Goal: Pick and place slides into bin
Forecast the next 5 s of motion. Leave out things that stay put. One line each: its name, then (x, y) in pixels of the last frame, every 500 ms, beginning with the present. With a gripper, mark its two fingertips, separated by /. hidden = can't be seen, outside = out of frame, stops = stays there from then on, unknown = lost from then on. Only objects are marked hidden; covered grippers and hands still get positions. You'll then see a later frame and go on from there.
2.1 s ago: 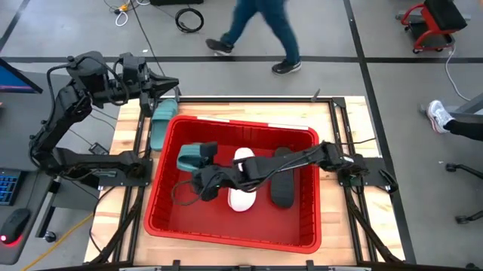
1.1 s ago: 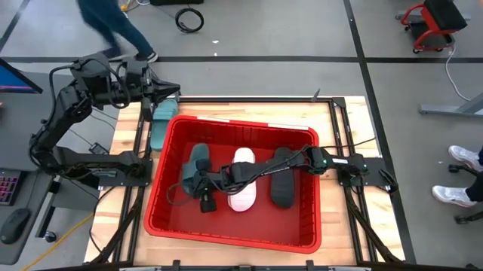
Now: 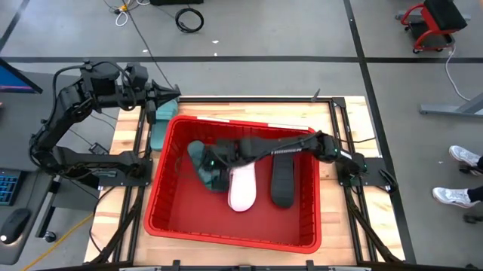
teal slide: (206, 166) (207, 166) (207, 167) (204, 170) (202, 172) stops
teal slide: (162, 124) (162, 124) (162, 124) (162, 124) (162, 124) (162, 124) (162, 124) (162, 124) (162, 124) (163, 123) (169, 104)
robot's left gripper: (179, 94)/(179, 94) (180, 99)/(180, 100) (181, 96)/(182, 97) (183, 97)/(183, 97) (183, 93)/(184, 96) (168, 87)/(176, 90) (164, 112)/(170, 106) (163, 121)/(166, 114) (161, 120)/(163, 112) (161, 113)/(161, 112) (167, 90)/(167, 90)
robot's right gripper: (210, 178)/(211, 161) (221, 158)/(220, 142) (214, 175)/(213, 160) (216, 172)/(217, 157) (206, 183)/(207, 168) (220, 159)/(223, 142) (244, 131)/(252, 113) (254, 137)/(262, 119) stops

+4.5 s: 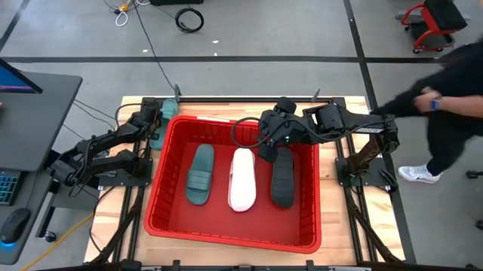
teal slide: (162, 124) (169, 106) (175, 87) (176, 75) (211, 82) (223, 81) (229, 84) (219, 110) (202, 141) (207, 161) (215, 163)
robot's left gripper: (161, 113)/(161, 112) (166, 91)/(166, 90) (172, 74)/(172, 74) (180, 89)/(180, 90) (214, 96)/(215, 97) (228, 100)/(228, 103) (227, 99)/(226, 107) (189, 82)/(193, 101) (157, 76)/(164, 93) (159, 97)/(163, 111) (176, 124)/(175, 138)
robot's right gripper: (254, 136)/(262, 118) (255, 138)/(263, 120) (246, 132)/(255, 110) (233, 118)/(242, 92) (241, 112)/(253, 84) (246, 103)/(253, 88) (254, 95)/(255, 93) (254, 109)/(256, 107) (228, 141)/(229, 138) (223, 172)/(224, 170) (234, 158)/(235, 156)

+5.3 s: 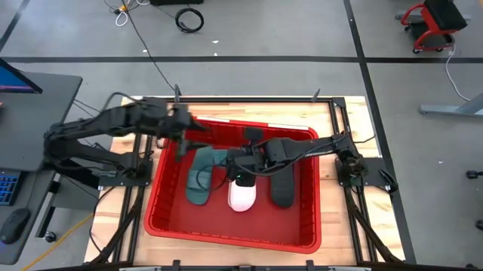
teal slide: (220, 159) (221, 158) (222, 157) (224, 155) (218, 160) (211, 164) (207, 161) (208, 163) (207, 166) (209, 160) (206, 159)
robot's left gripper: (206, 130)/(206, 145) (236, 142)/(235, 156) (242, 149)/(242, 157) (242, 153)/(241, 157) (223, 165)/(221, 170) (215, 169)/(214, 173) (210, 166)/(209, 170) (207, 166)/(206, 170) (207, 166)/(206, 172) (208, 158)/(208, 162) (217, 148)/(218, 152)
robot's right gripper: (240, 153)/(240, 151) (241, 151)/(242, 148) (242, 154)/(242, 150) (245, 160)/(247, 149) (265, 145)/(274, 126) (267, 141)/(277, 124) (266, 131)/(279, 117) (266, 127)/(280, 114) stops

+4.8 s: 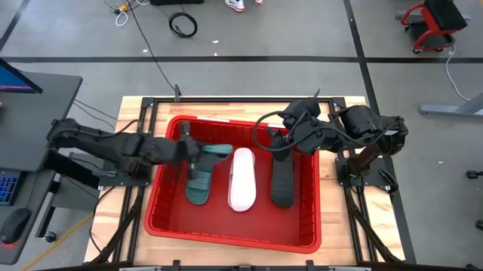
teal slide: (211, 154) (200, 167) (196, 171) (198, 171) (194, 168) (186, 174) (185, 175) (187, 174) (187, 171) stops
robot's left gripper: (213, 145)/(213, 149) (222, 146)/(224, 149) (202, 141)/(206, 142) (204, 145)/(207, 146) (202, 138)/(205, 140) (186, 145)/(189, 146) (181, 146)/(187, 147) (190, 151)/(202, 153) (199, 143)/(211, 144) (198, 137)/(210, 139) (185, 148)/(194, 151)
robot's right gripper: (266, 128)/(279, 114) (275, 132)/(283, 114) (306, 128)/(310, 108) (317, 125)/(321, 104) (317, 125)/(321, 105) (317, 125)/(321, 104) (314, 123)/(319, 103) (315, 129)/(319, 108) (316, 132)/(318, 112) (316, 133)/(318, 112) (317, 136)/(317, 115)

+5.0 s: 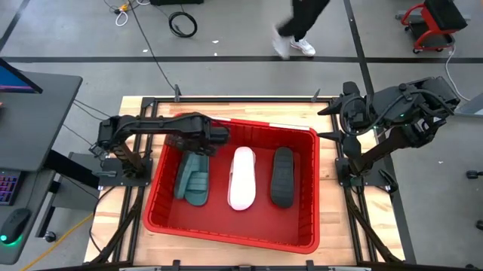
teal slide: (198, 175) (198, 175) (198, 175) (198, 175) (198, 175) (198, 175) (198, 175) (198, 175) (198, 175) (196, 176) (190, 181)
teal slide: (186, 170) (186, 170) (186, 171) (186, 171) (186, 171) (189, 171) (193, 172) (197, 172) (196, 170) (194, 171) (184, 174)
robot's left gripper: (185, 148)/(194, 151) (190, 150)/(191, 150) (190, 160)/(191, 160) (176, 176)/(176, 176) (184, 165)/(184, 165) (197, 161)/(197, 161) (200, 157)/(201, 157) (196, 172)/(196, 172) (220, 162)/(220, 162) (223, 159)/(223, 159) (203, 165)/(203, 165)

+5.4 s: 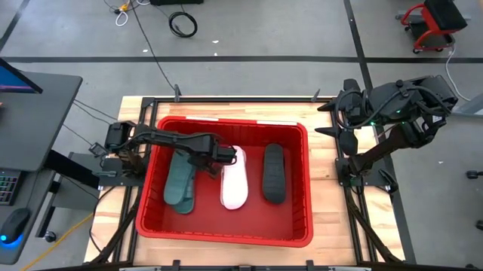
robot's left gripper: (195, 164)/(196, 165) (211, 160)/(212, 160) (241, 156)/(241, 156) (200, 135)/(200, 136) (197, 135)/(197, 138) (198, 135)/(198, 138) (201, 137)/(200, 139) (201, 137)/(200, 140) (186, 135)/(185, 138) (185, 147)/(184, 150) (181, 153)/(180, 155)
robot's right gripper: (315, 131)/(317, 111) (318, 126)/(321, 106) (311, 147)/(310, 133) (324, 147)/(324, 147) (326, 147)/(326, 147) (325, 145)/(325, 144) (304, 135)/(304, 134) (317, 143)/(317, 142) (314, 141)/(314, 140) (300, 145)/(300, 144) (301, 143)/(301, 142)

